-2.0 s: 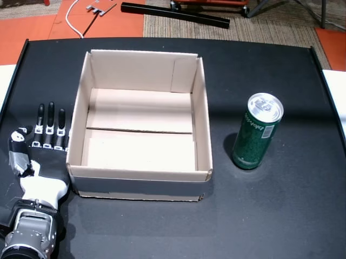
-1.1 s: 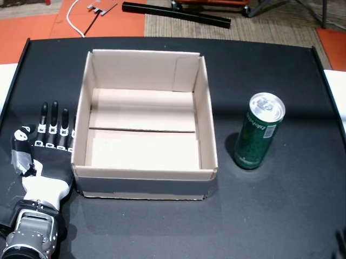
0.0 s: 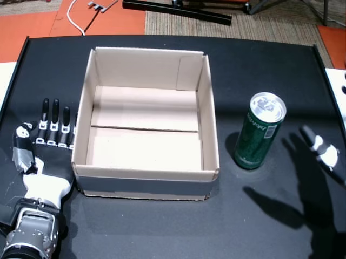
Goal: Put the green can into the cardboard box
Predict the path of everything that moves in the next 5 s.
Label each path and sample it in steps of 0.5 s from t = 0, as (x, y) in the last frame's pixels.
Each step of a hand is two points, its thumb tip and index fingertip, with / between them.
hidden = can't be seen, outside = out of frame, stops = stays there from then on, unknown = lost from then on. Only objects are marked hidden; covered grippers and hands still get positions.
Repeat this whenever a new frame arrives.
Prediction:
green soda can: (259, 131) (259, 131) (259, 131) (259, 131) (258, 129) (257, 128) (257, 126) (257, 124) (258, 121) (266, 123) hidden
right robot hand: (303, 127)/(345, 65) (264, 105)/(294, 51) (259, 102)/(279, 58) (255, 100)/(276, 66) (248, 102)/(270, 70) (241, 104)/(263, 75) (236, 106)/(256, 78) (236, 106)/(251, 80) (236, 106)/(247, 83) (245, 108)/(248, 92) outside

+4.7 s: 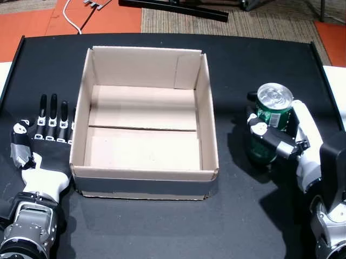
green soda can: (269, 124) hidden hidden hidden (122, 0) (130, 13) (179, 73) (176, 79) (157, 70) (146, 69) (145, 83)
right robot hand: (248, 110)/(249, 96) outside outside outside (92, 17)/(86, 5) (102, 37)/(98, 29) (147, 95)/(142, 89) (142, 101)/(138, 94) (123, 93)/(120, 84) (114, 91)/(112, 76) (118, 99)/(118, 70)

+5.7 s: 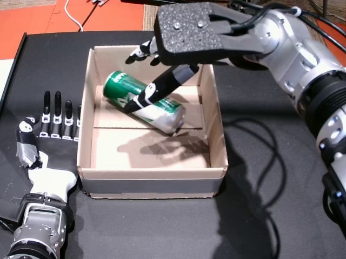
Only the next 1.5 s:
right robot hand: (125, 110)/(127, 62) (116, 31)/(127, 0) outside outside

